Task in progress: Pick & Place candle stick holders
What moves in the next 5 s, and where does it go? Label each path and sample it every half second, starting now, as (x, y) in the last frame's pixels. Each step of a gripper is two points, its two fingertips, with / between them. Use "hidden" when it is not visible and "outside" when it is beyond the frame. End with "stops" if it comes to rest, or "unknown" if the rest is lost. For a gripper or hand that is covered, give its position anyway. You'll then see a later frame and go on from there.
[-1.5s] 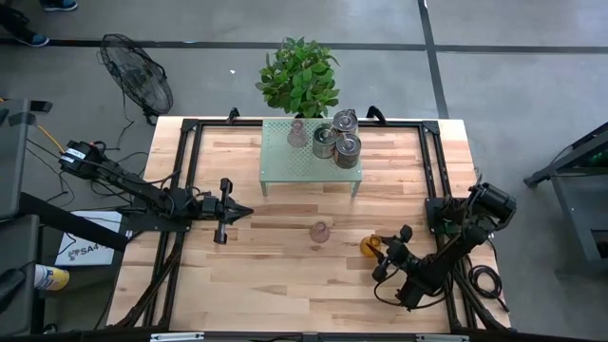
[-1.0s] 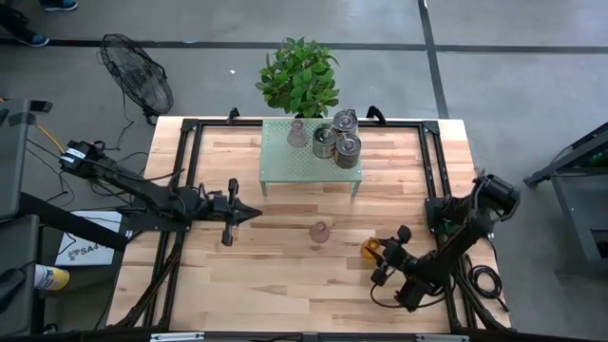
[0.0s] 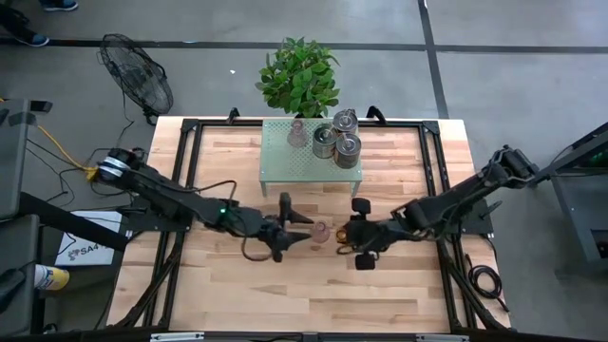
amber glass candlestick holder: (347, 237) (345, 239) (344, 242) (343, 246) (342, 250) (342, 251) (341, 252) (341, 253) (341, 253) (339, 252) (336, 242)
robot's left gripper: (313, 221)/(311, 234) (329, 230)/(324, 241) (336, 235)/(331, 245) (335, 240)/(332, 245) (335, 244)/(333, 249) (335, 244)/(333, 249) (333, 246)/(331, 250) (332, 250)/(331, 251) (331, 251)/(331, 252) (329, 252)/(329, 252) (328, 238)/(327, 238)
robot's right gripper: (339, 241)/(338, 232) (334, 245)/(333, 236) (333, 245)/(331, 236) (333, 246)/(331, 237) (334, 252)/(332, 243) (332, 253)/(330, 244) (331, 256)/(329, 247) (332, 256)/(329, 248) (332, 256)/(329, 247) (334, 257)/(330, 246) (346, 248)/(343, 236)

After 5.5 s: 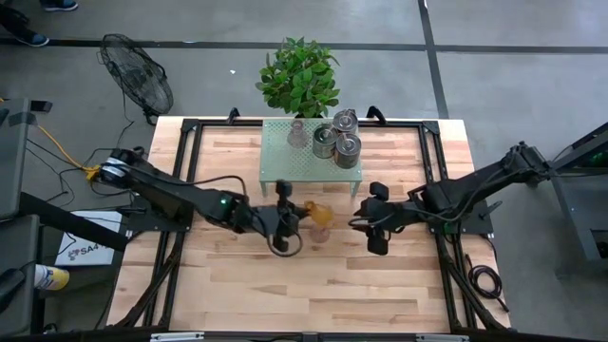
amber glass candlestick holder: (319, 213) (296, 183) (284, 159) (278, 146) (278, 142) stops
robot's left gripper: (311, 210)/(311, 211) (290, 179)/(290, 180) (275, 146)/(275, 146) (276, 135)/(276, 136) (276, 135)/(276, 136) (279, 133)/(279, 134) (278, 133)/(278, 133) (277, 131)/(277, 131) (279, 130)/(279, 131) (277, 128)/(278, 133) (274, 123)/(277, 133)

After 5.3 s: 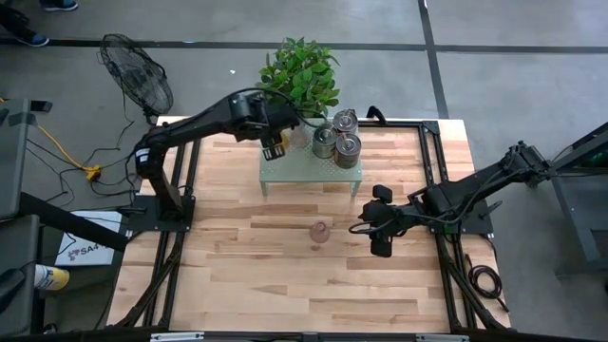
robot's left gripper: (270, 118)/(274, 131) (260, 117)/(265, 130) (244, 130)/(251, 144) (235, 160)/(241, 174) (233, 186)/(239, 199) (260, 211)/(264, 225) (287, 216)/(288, 229) (309, 215)/(306, 229) (324, 221)/(319, 234) (325, 224)/(319, 236) (322, 227)/(316, 238)
robot's right gripper: (357, 232)/(358, 219) (357, 232)/(358, 219) (358, 235)/(358, 222) (353, 246)/(352, 233) (339, 238)/(338, 226) (339, 233)/(338, 221) (344, 237)/(343, 224) (352, 236)/(352, 225) (365, 228)/(365, 217) (372, 222)/(372, 212) (372, 221)/(372, 210)

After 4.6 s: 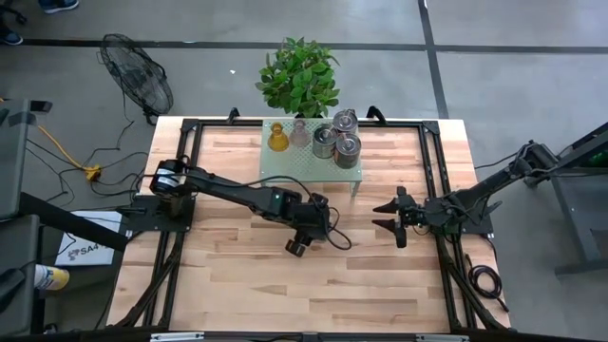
robot's left gripper: (324, 224)/(318, 236) (322, 227)/(316, 238) (320, 230)/(318, 234) (315, 230)/(315, 232) (308, 218)/(308, 219) (299, 203)/(299, 204) (299, 184)/(299, 185) (295, 154)/(295, 155) (292, 152)/(292, 153) stops

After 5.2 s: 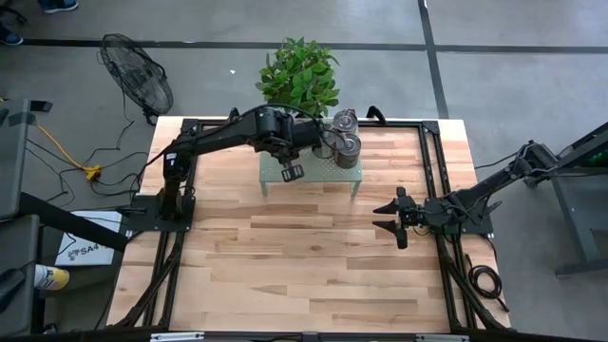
robot's left gripper: (289, 149)/(290, 150) (289, 148)/(289, 150) (288, 150)/(289, 151) (289, 145)/(292, 153) (291, 140)/(294, 148) (287, 133)/(290, 142) (272, 131)/(276, 141) (269, 151)/(272, 161) (266, 181)/(267, 190) (258, 199)/(258, 207) (254, 202)/(254, 209)

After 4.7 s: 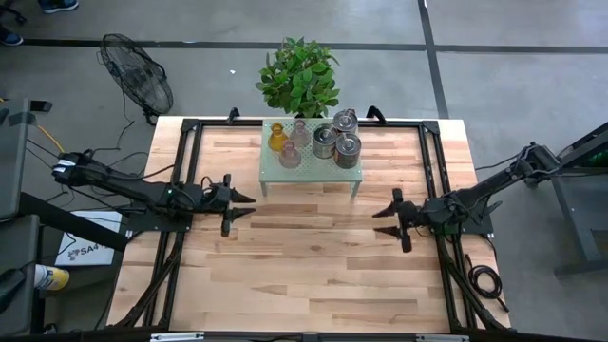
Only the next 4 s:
robot's left gripper: (256, 201)/(256, 209) (254, 201)/(254, 208) (253, 200)/(254, 207) (247, 194)/(247, 202) (239, 186)/(240, 194) (239, 190)/(240, 198) (239, 209)/(237, 217) stops
robot's right gripper: (372, 225)/(371, 214) (375, 225)/(372, 214) (373, 213)/(371, 202) (375, 203)/(375, 193) (379, 196)/(379, 186) stops

